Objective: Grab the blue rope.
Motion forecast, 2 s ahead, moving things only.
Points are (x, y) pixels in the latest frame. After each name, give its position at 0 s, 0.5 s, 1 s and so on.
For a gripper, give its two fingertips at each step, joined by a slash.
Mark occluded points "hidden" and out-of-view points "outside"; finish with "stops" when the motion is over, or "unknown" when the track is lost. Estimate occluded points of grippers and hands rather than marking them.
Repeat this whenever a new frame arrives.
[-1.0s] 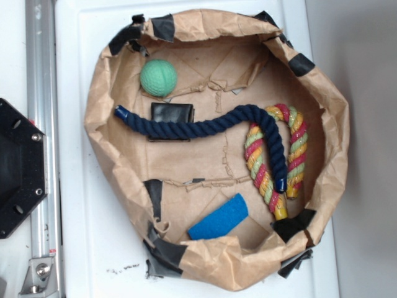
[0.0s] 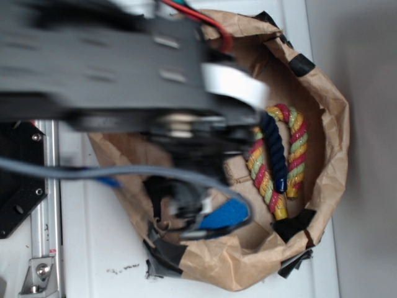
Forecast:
dark blue rope: (218, 124) (218, 124) (218, 124) (223, 120) (227, 115)
black robot gripper: (172, 129)/(221, 146) (188, 126)/(226, 134) (203, 122)/(231, 123) (214, 117)/(236, 113) (218, 113)/(238, 108)

